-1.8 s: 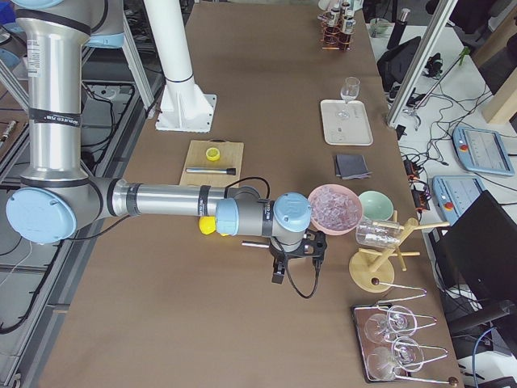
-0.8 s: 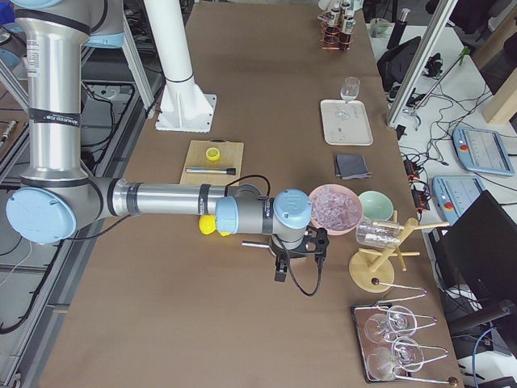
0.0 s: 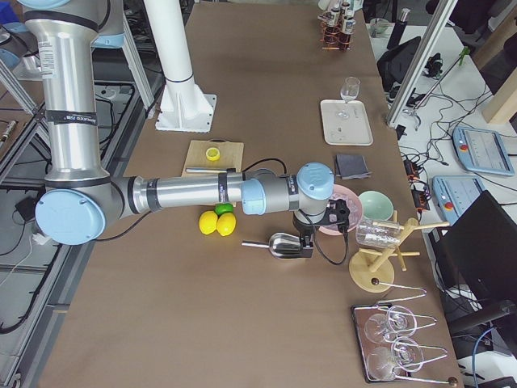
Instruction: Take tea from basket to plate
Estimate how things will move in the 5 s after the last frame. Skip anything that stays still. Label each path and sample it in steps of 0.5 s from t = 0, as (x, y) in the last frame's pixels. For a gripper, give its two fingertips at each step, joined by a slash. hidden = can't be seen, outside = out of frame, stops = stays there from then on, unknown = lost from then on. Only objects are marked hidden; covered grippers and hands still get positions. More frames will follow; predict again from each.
robot's right gripper: (302, 226)/(304, 253) (306, 214)/(310, 240) (307, 204)/(312, 229) (307, 199)/(312, 223) (306, 199)/(312, 222) (305, 193)/(312, 216) (302, 179)/(312, 199) (302, 149)/(317, 166) (302, 117)/(320, 130) (300, 97)/(320, 106) (298, 97)/(319, 102)

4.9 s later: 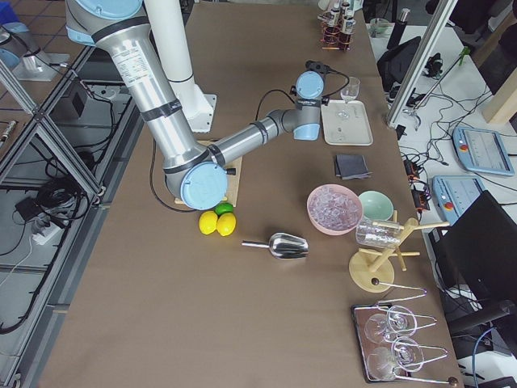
tea bottle with white cap: (347, 32) (346, 30) (344, 30) (330, 35) (317, 45) (301, 68) (285, 92) (274, 110) stops
copper wire bottle basket: (337, 29) (336, 28) (334, 27) (320, 32) (305, 40) (290, 61) (274, 82) (264, 100) stops
robot's left gripper: outside outside outside outside outside (299, 24)/(304, 23) (273, 57)/(278, 56) (269, 64)/(274, 64) stops

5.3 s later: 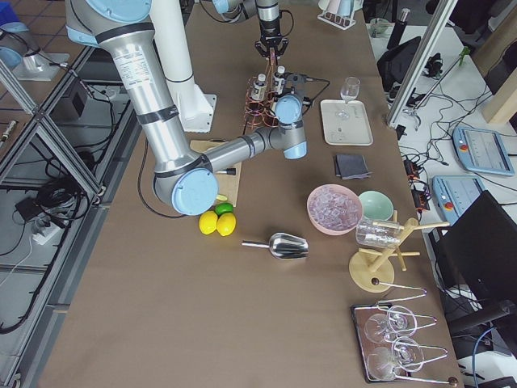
tea bottle with white cap: (276, 111) (276, 111) (276, 111) (276, 111) (276, 110) (277, 109) (282, 101) (286, 92) (306, 91) (345, 99) (363, 107)
copper wire bottle basket: (266, 101) (266, 101) (266, 101) (266, 101) (266, 101) (266, 101) (267, 102) (268, 102) (271, 100) (274, 95) (285, 80)
robot's left gripper: (272, 66)/(276, 66) (271, 66)/(276, 66) (271, 66)/(276, 65) (271, 65)/(276, 65) (271, 65)/(276, 65) (271, 66)/(276, 65) (271, 66)/(276, 65) (271, 66)/(276, 65) (271, 65)/(276, 65) (275, 58)/(280, 58) (291, 41)/(296, 40)
robot's right gripper: (285, 96)/(306, 99) (271, 88)/(291, 94) (267, 89)/(287, 95) (272, 90)/(291, 94) (274, 90)/(290, 93) (280, 90)/(286, 91) (282, 85)/(289, 87) (289, 71)/(296, 73) (312, 54)/(320, 56) (358, 64)/(366, 68) (375, 84)/(382, 88)

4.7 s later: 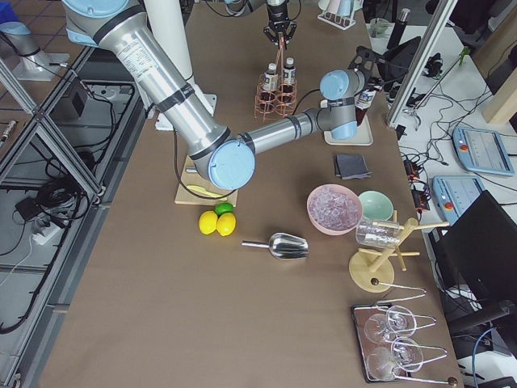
tea bottle with white cap: (364, 103) (362, 111) (360, 117) (357, 117) (353, 118) stops
copper wire bottle basket: (276, 92) (294, 70) (309, 53) (320, 45) (331, 37) (331, 32) stops
robot's left gripper: (281, 51)/(286, 50) (299, 31)/(303, 30) (316, 13)/(320, 12) (330, 5)/(334, 4) outside outside outside outside outside outside outside
robot's right gripper: (372, 76)/(379, 80) (376, 89)/(382, 93) (368, 95)/(373, 99) (361, 96)/(366, 100) (356, 93)/(365, 98) (351, 89)/(368, 97) (354, 93)/(374, 102) (342, 106)/(362, 116) (312, 131)/(332, 143) (279, 181)/(296, 199) (270, 226)/(281, 250)

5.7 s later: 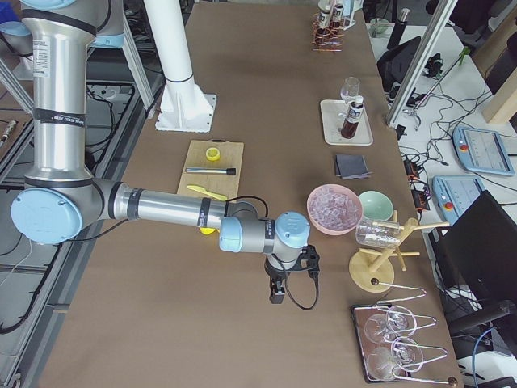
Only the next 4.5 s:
robot's right gripper: (271, 270)/(274, 298) (289, 262)/(291, 290) (292, 262)/(293, 290) stops

